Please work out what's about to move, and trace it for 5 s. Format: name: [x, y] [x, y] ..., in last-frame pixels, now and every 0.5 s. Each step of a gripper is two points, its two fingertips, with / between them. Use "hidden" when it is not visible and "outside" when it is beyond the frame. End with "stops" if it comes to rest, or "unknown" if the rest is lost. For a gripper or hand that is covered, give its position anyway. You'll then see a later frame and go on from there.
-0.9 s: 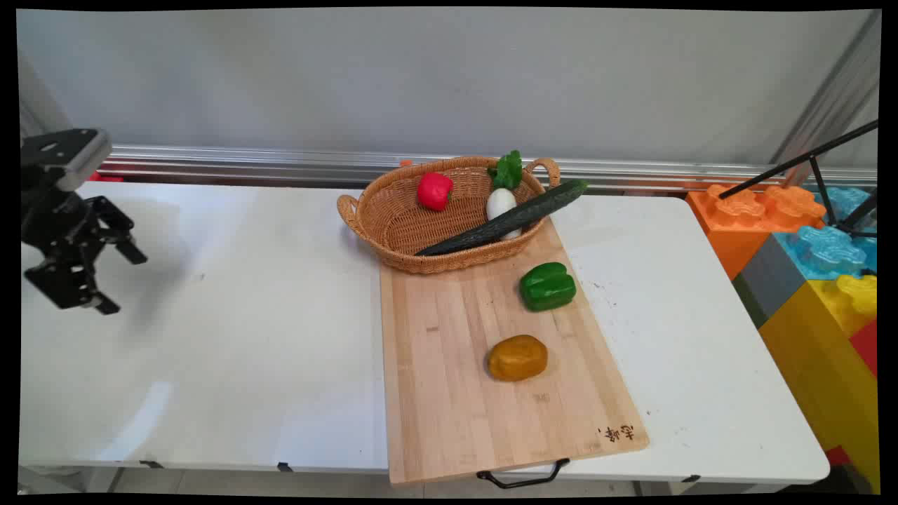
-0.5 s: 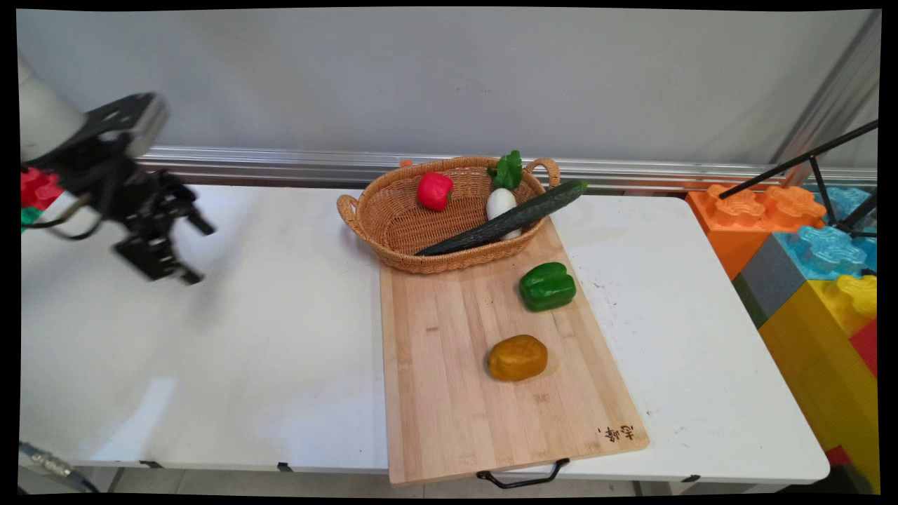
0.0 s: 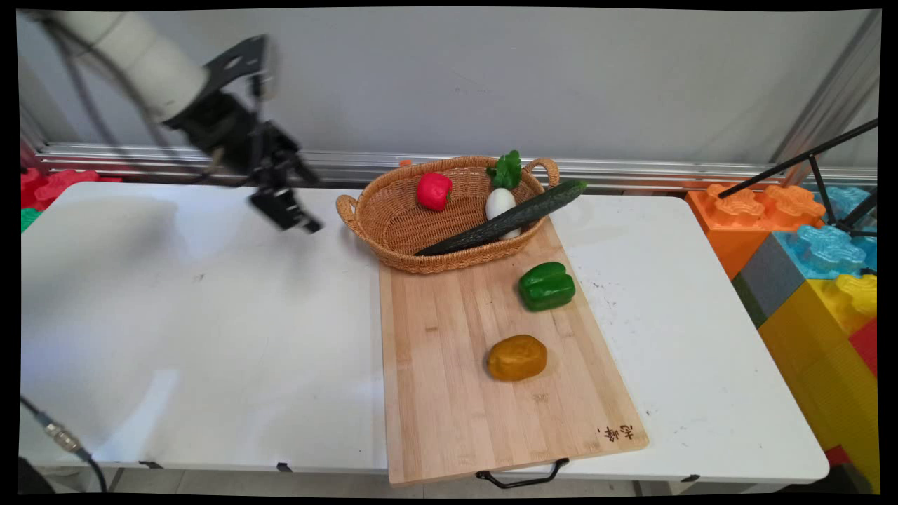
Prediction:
long green cucumber: [505, 222] [505, 222] [505, 222] [505, 222] [503, 221] [506, 216] [514, 189] [508, 187] [493, 209] [480, 237] [479, 291]
robot gripper: [317, 227]/[317, 184] [403, 204]/[395, 164] [444, 218]/[434, 183] [476, 235]/[465, 205] [483, 241]/[474, 218] [488, 237]/[480, 219] [492, 217]/[484, 197] [485, 220]/[476, 198] [470, 242]/[460, 219] [457, 270]/[447, 246] [455, 325]/[447, 299]

